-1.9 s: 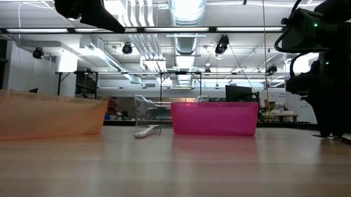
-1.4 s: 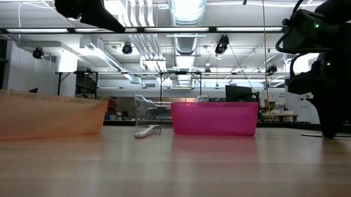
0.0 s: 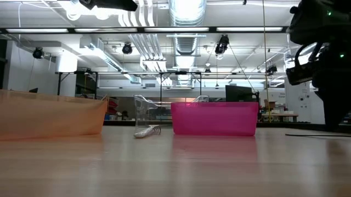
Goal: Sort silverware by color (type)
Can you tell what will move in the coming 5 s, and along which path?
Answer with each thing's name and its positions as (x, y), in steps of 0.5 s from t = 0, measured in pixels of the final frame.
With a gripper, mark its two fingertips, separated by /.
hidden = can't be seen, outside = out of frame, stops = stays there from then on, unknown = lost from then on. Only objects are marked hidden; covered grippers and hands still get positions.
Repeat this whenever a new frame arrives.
thin metal fork: (324, 136) (324, 136) (322, 124) (308, 103) (272, 69) (247, 52) (231, 54) (207, 60) (188, 67) (188, 61) (189, 58)
robot's left gripper: (136, 9)/(136, 9) (138, 4)/(139, 3) (139, 2)/(139, 2) (139, 0)/outside outside (176, 5)/(176, 5) (175, 28)/(175, 28) (172, 20)/(172, 20) (169, 19)/(169, 18) (159, 33)/(161, 31) (162, 46)/(167, 43)
robot's right gripper: (333, 130)/(333, 130) (343, 151)/(342, 147) (335, 140)/(335, 140) (303, 102)/(303, 102) (258, 58)/(258, 58) (242, 47)/(242, 47) (227, 48)/(227, 48) (202, 58)/(202, 58) (181, 66)/(182, 66) (180, 61)/(180, 61) (187, 56)/(187, 56)

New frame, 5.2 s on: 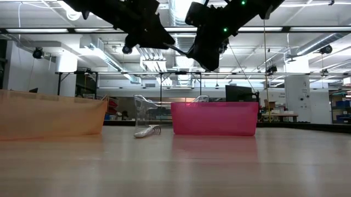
thin metal fork: (190, 58) (190, 58) (190, 58) (186, 47) (181, 34) (178, 26) hidden hidden hidden hidden hidden
robot's left gripper: (168, 47)/(173, 43) (173, 48)/(178, 44) (175, 46)/(175, 46) (175, 46)/(175, 46) (170, 39)/(170, 39) outside outside outside outside outside outside
robot's right gripper: (188, 56)/(188, 56) (188, 56)/(188, 56) (187, 56)/(187, 56) (187, 57)/(188, 54) (192, 39)/(194, 36) (213, 8)/(213, 10) outside outside outside outside outside

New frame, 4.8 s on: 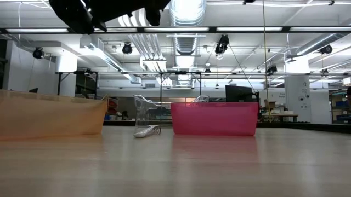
thin metal fork: hidden hidden (223, 36) (224, 36) (225, 37) (225, 37) (226, 37) (220, 42) (195, 61) (173, 78) (174, 84)
robot's left gripper: outside (185, 15)/(190, 6) (217, 39)/(227, 39) (222, 39)/(232, 41) (224, 35)/(233, 37) (226, 36)/(231, 36) (229, 37)/(229, 37) (225, 40)/(225, 40) (197, 63)/(198, 63) (174, 80)/(174, 80) (175, 86)/(175, 86)
robot's right gripper: outside (230, 22)/(230, 23) (230, 25)/(230, 25) (230, 27)/(230, 27) (231, 30)/(231, 31) (230, 30)/(231, 30) (230, 30)/(230, 30) (231, 23)/(236, 28) (237, 25)/(242, 30) (241, 37)/(246, 39) (245, 47)/(247, 46)

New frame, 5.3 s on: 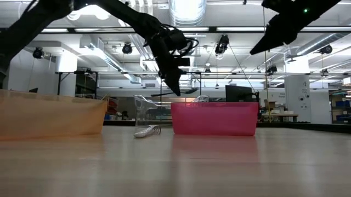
thin metal fork: (175, 92) (178, 94) (175, 96) (172, 99) (173, 99) (172, 105) (171, 112) (171, 113) (172, 118) (172, 121) (172, 121)
robot's left gripper: (178, 94)/(178, 94) (180, 96)/(180, 96) (176, 98)/(176, 98) (170, 101)/(170, 101) (171, 101)/(171, 101) (174, 112)/(174, 112) (174, 116)/(174, 116) (172, 117)/(172, 117) (172, 117)/(172, 117) (170, 114)/(170, 114) (166, 87)/(167, 87)

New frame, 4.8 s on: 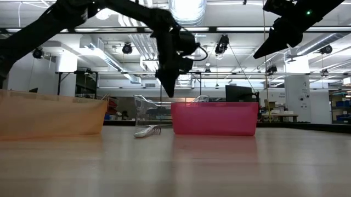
robot's left gripper: (170, 97)/(171, 97) (165, 75)/(165, 75) (159, 84)/(159, 83) (162, 92)/(163, 92) (159, 93)/(166, 91) (151, 106)/(162, 106) (143, 117)/(153, 120) (142, 130)/(153, 133) (146, 130)/(152, 131) (146, 130)/(150, 131) (148, 113)/(154, 114)
robot's right gripper: (254, 57)/(255, 56) (254, 57)/(255, 55) (254, 57)/(255, 55) (251, 54)/(252, 52) (251, 54)/(252, 52) (250, 53)/(251, 51) (248, 50)/(249, 48) stops

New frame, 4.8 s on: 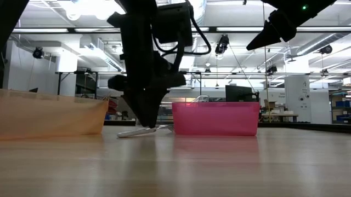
robot's left gripper: (145, 125)/(150, 127) (152, 92)/(157, 92) (145, 72)/(151, 69) (163, 78)/(167, 80) (156, 107)/(161, 109) (152, 119)/(160, 125) (142, 123)/(150, 129) (144, 125)/(150, 132) (145, 126)/(150, 132) (146, 103)/(149, 107) (154, 106)/(162, 111)

